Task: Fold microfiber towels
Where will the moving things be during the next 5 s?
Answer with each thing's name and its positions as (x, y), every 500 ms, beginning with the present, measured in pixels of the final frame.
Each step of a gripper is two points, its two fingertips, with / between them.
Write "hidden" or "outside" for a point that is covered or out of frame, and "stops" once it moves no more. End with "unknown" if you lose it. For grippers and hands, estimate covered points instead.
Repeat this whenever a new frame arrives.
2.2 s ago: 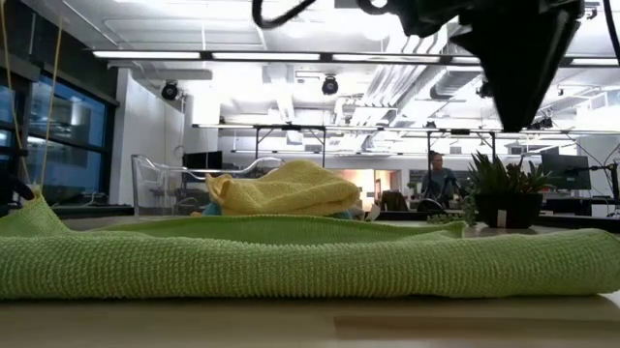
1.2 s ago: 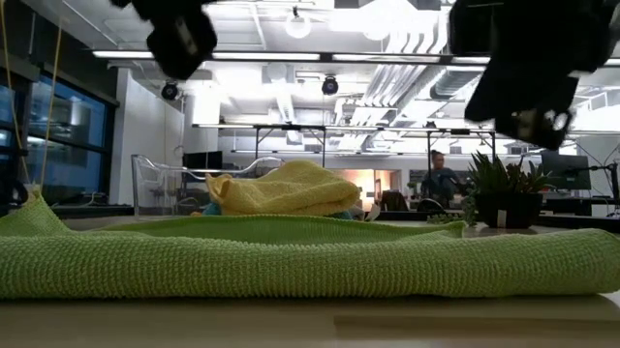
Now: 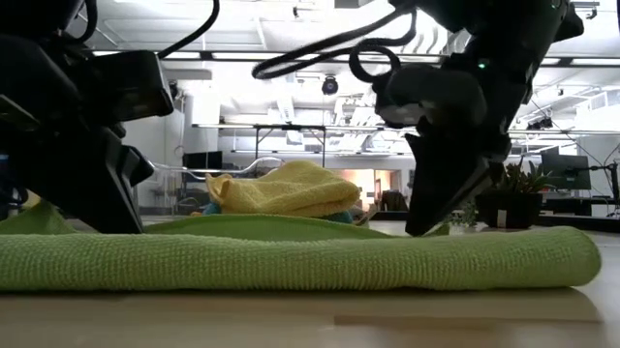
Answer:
green microfiber towel: (291, 254) (287, 253) (283, 252) (283, 252) (283, 252) (299, 252) (379, 250) (459, 247) (525, 242) (536, 224) (533, 209)
robot's left gripper: (141, 221)/(141, 221) (141, 192)/(141, 192) (171, 18)/(171, 18) outside outside outside outside outside outside outside outside
robot's right gripper: (410, 233)/(410, 233) (457, 154)/(457, 154) (468, 110)/(490, 136) (445, 129)/(497, 160) (415, 213)/(480, 223) (417, 256)/(486, 264) (438, 265)/(446, 266) (577, 258)/(577, 258) outside outside (502, 109)/(502, 109)

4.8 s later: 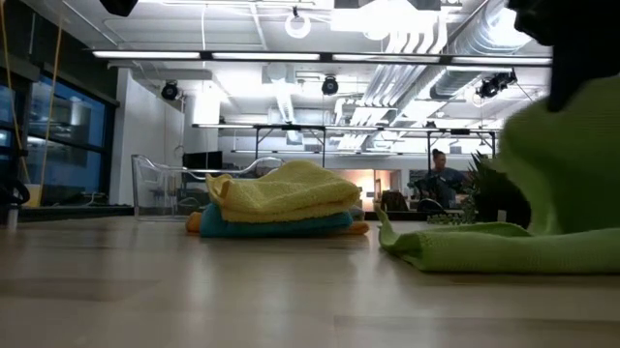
green microfiber towel: (542, 213) (518, 203) (494, 220) (486, 240) (486, 240) (486, 240) (486, 240) (486, 240) (483, 240) (472, 239) (479, 234)
robot's right gripper: (557, 114)/(557, 114) (462, 138)/(462, 138) (414, 166)/(415, 166) (385, 148)/(421, 172) (490, 122)/(537, 140) outside outside outside (513, 214)/(568, 254) (472, 236)/(530, 266) (509, 265)/(511, 266)

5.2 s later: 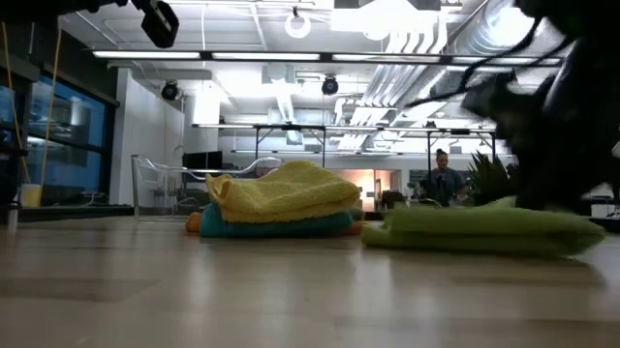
green microfiber towel: (486, 231) (452, 137) (298, 75) (252, 110) (295, 177) (313, 178) (320, 186) stops
robot's left gripper: outside outside outside outside outside outside outside (223, 5)/(223, 5) (238, 136)/(227, 139) (273, 143)/(246, 159) (285, 159)/(259, 179)
robot's right gripper: (518, 233)/(518, 233) (474, 67)/(474, 67) (310, 9)/(310, 9) (292, 104)/(292, 104) (321, 163)/(322, 164) (328, 152)/(353, 171) (320, 125)/(347, 147) (370, 108)/(394, 124) (374, 101)/(399, 117) stops

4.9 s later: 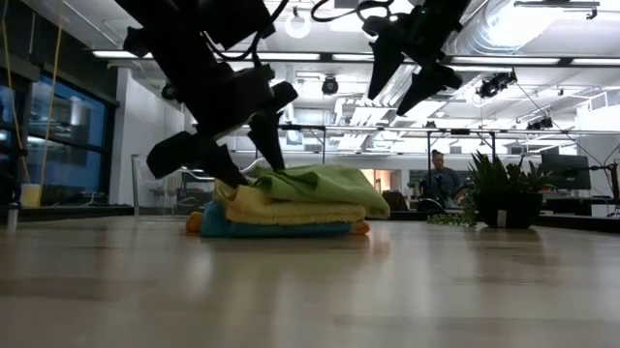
green microfiber towel: (319, 187) (321, 187) (317, 182) (297, 160) (290, 141) (286, 147) (282, 160) (279, 172) (278, 176) stops
robot's left gripper: (282, 161)/(255, 181) (291, 153)/(268, 173) (280, 158)/(279, 159) (263, 130)/(263, 130) (281, 87)/(281, 87) (246, 156)/(246, 156) (249, 155)/(242, 163) (256, 130)/(233, 138) (244, 141)/(217, 142) (253, 112)/(227, 104) outside
robot's right gripper: (371, 101)/(398, 116) (367, 98)/(394, 114) (367, 98)/(394, 114) (366, 97)/(393, 113) (363, 95)/(390, 112) (362, 94)/(389, 111) (360, 92)/(387, 110) (360, 93)/(387, 110) (360, 93)/(387, 110) (360, 93)/(387, 111) (400, 112)/(423, 126)

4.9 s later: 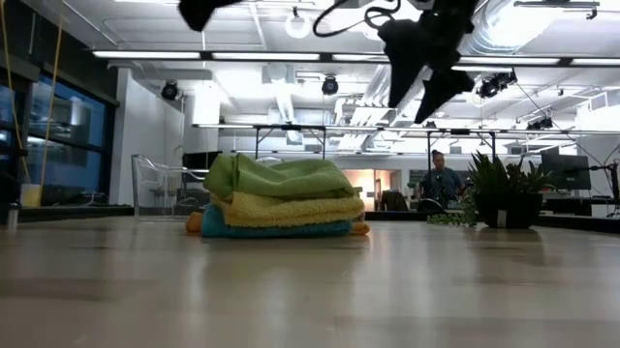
robot's left gripper: outside outside outside outside (208, 8)/outside (208, 9)/outside (210, 15)/outside (247, 78)/(248, 73) (269, 152)/(269, 152) (260, 198)/(260, 198) (263, 201)/(263, 201)
robot's right gripper: (390, 108)/(415, 123) (425, 134)/(447, 154) (372, 74)/(385, 112) (368, 79)/(386, 111) (370, 84)/(389, 116) (372, 127)/(402, 162) (352, 144)/(377, 182) (325, 175)/(349, 203) (327, 181)/(353, 206) (308, 207)/(338, 234) (297, 201)/(324, 233)

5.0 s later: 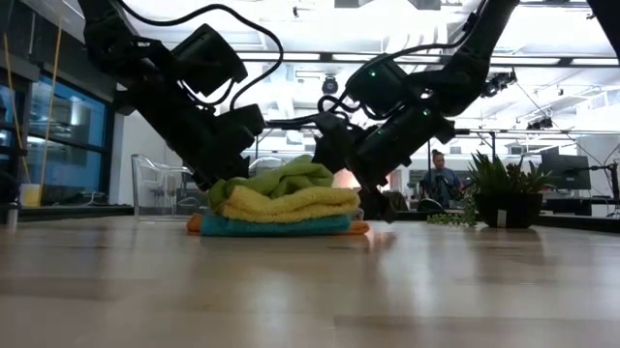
green microfiber towel: (274, 181) (287, 163) (299, 145) (325, 85) (268, 26) (201, 47) (201, 127) (204, 154) (194, 156) (184, 157) (193, 163)
yellow microfiber towel: (288, 203) (306, 187) (324, 172) (349, 107) (274, 47) (206, 67) (202, 145) (207, 170) (197, 170) (187, 170) (199, 173)
teal microfiber towel: (275, 224) (295, 211) (315, 198) (345, 132) (277, 70) (210, 85) (212, 159) (217, 183) (206, 183) (195, 184) (210, 185)
orange microfiber towel: (278, 226) (299, 214) (321, 201) (341, 164) (282, 106) (219, 118) (227, 178) (235, 192) (227, 193) (219, 194) (232, 194)
clear plastic bin: (209, 190) (209, 190) (209, 190) (209, 190) (209, 190) (209, 190) (209, 190) (206, 190) (199, 188) (192, 186) (206, 189)
robot's left gripper: (263, 201)/(263, 201) (264, 201)/(264, 201) (262, 131)/(262, 130) outside outside outside outside outside outside outside outside
robot's right gripper: (297, 201)/(324, 233) (303, 210)/(306, 214) (315, 167)/(316, 170) (356, 100)/(357, 103) (298, 44)/(299, 47) (231, 55)/(231, 57) (222, 139)/(223, 140) (232, 159)/(234, 160) (212, 165)/(213, 167) (218, 170)/(226, 178) (223, 164)/(240, 178)

